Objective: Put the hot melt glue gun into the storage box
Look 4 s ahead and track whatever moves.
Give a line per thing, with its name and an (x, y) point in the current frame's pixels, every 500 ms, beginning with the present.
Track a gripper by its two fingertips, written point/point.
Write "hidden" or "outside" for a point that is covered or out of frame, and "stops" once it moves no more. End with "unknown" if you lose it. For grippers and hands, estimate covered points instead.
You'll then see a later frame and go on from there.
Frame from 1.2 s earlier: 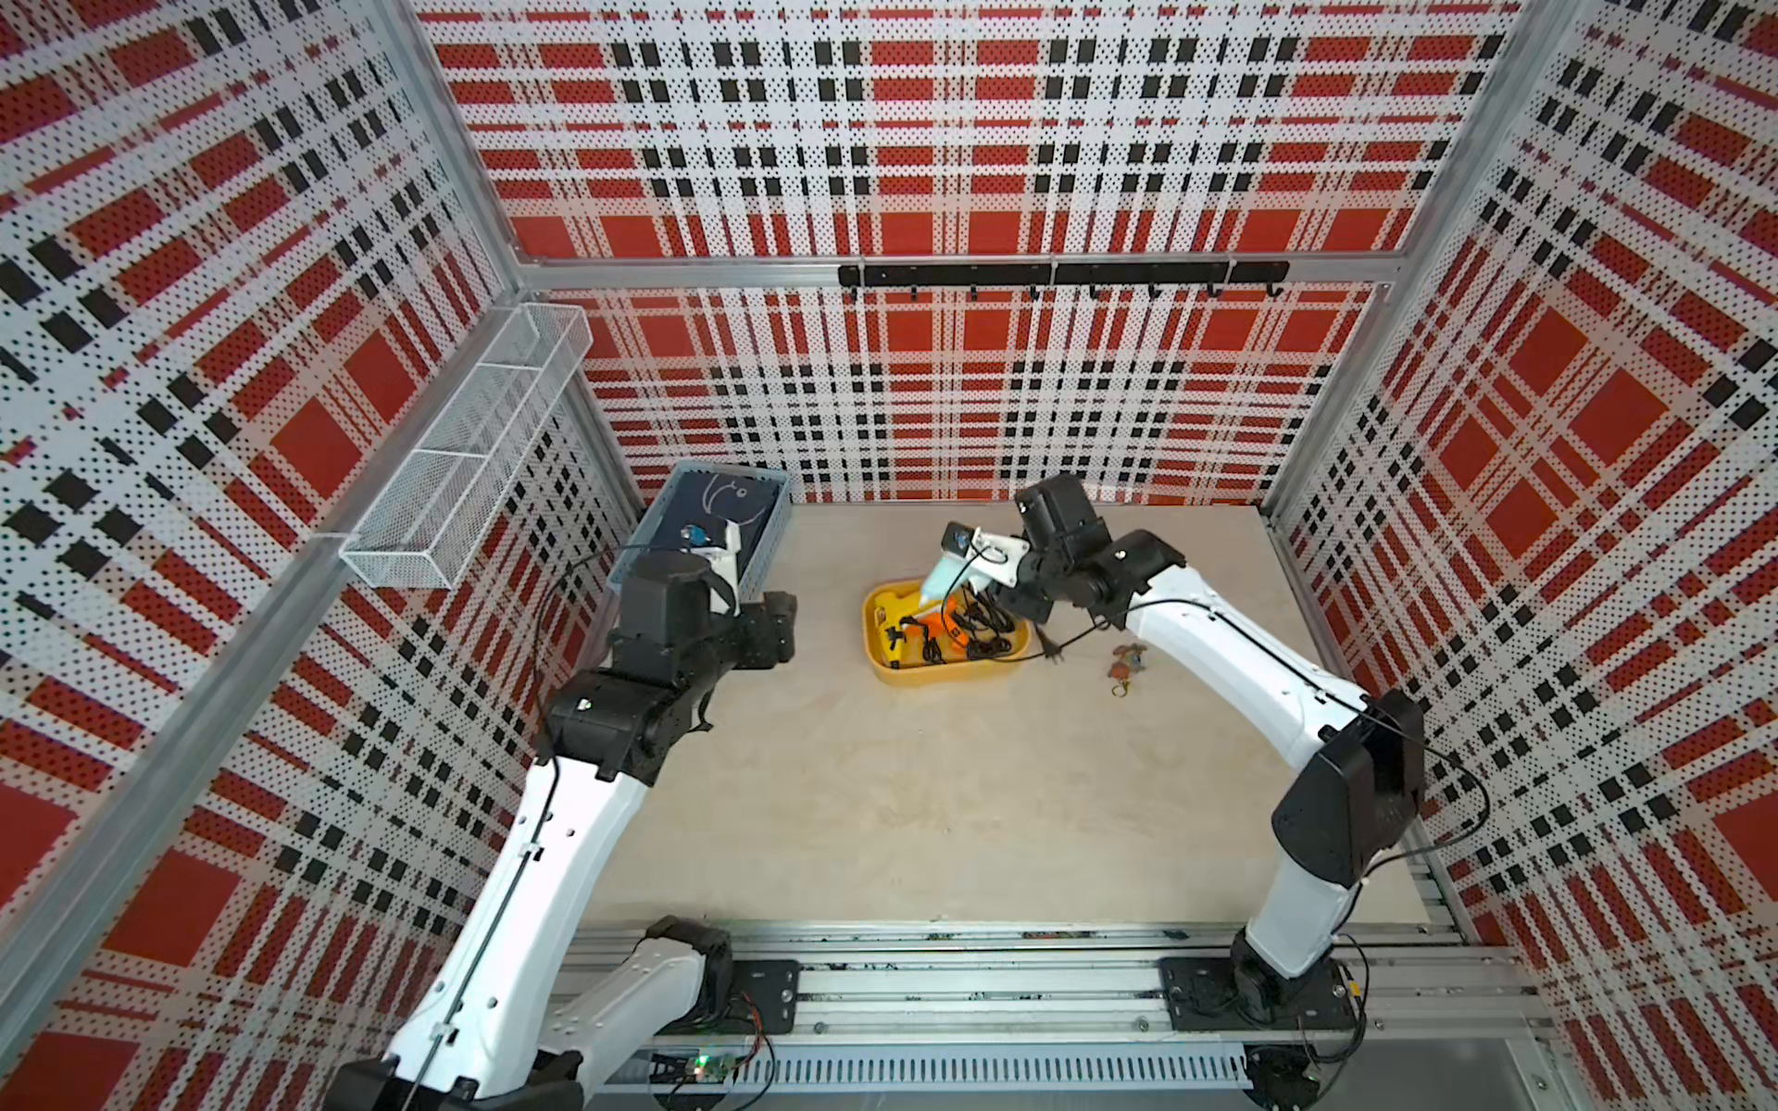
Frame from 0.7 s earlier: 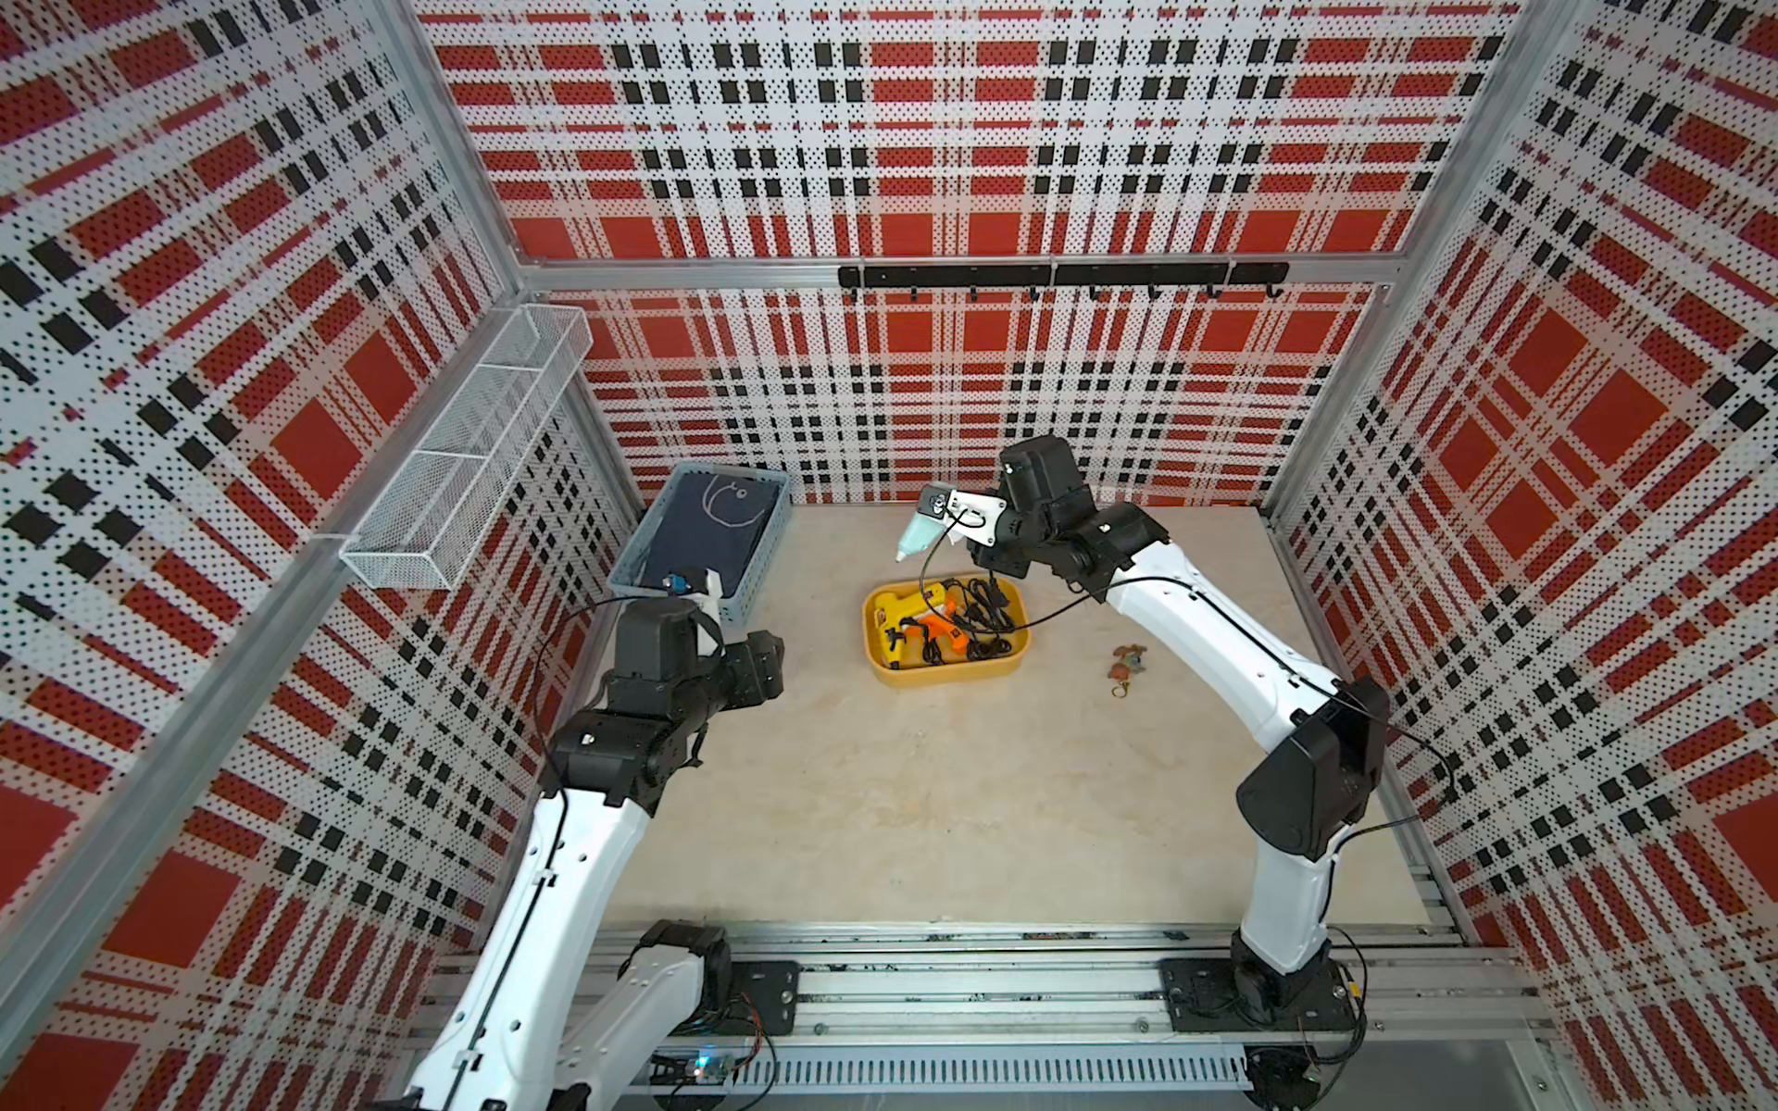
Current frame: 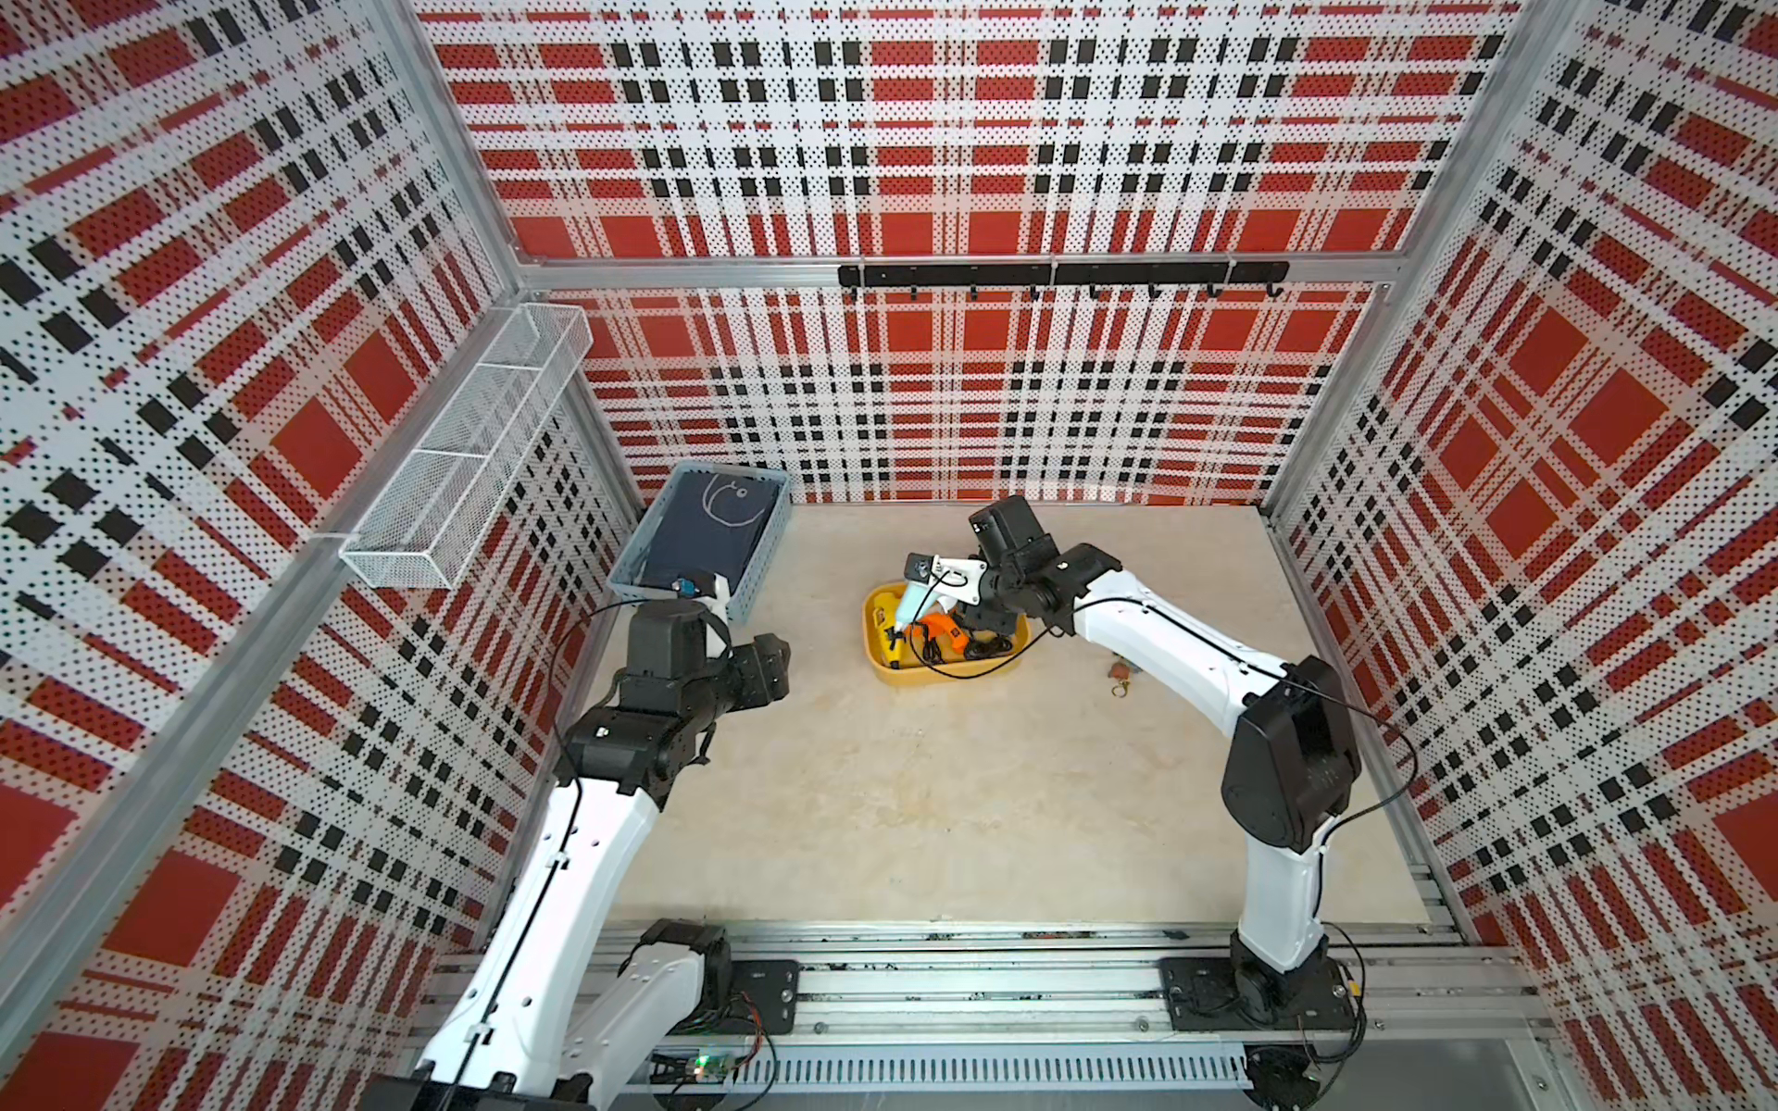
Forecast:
light blue glue gun: (922, 600) (928, 626) (930, 634) stops
robot's left gripper: (734, 660)/(787, 650) (735, 660)/(787, 650) (734, 661)/(789, 650) (734, 657)/(791, 646) (710, 634)/(772, 620) (602, 707)/(675, 662) (591, 748)/(658, 701) (669, 670)/(737, 645) (667, 660)/(736, 637)
robot's right gripper: (964, 602)/(969, 580) (962, 627)/(966, 606) (957, 640)/(966, 596) (948, 598)/(969, 537) (1010, 570)/(1060, 532) (1161, 635)/(1237, 640) (1155, 643)/(1225, 647) (1165, 639)/(1235, 646) (1182, 650)/(1254, 663)

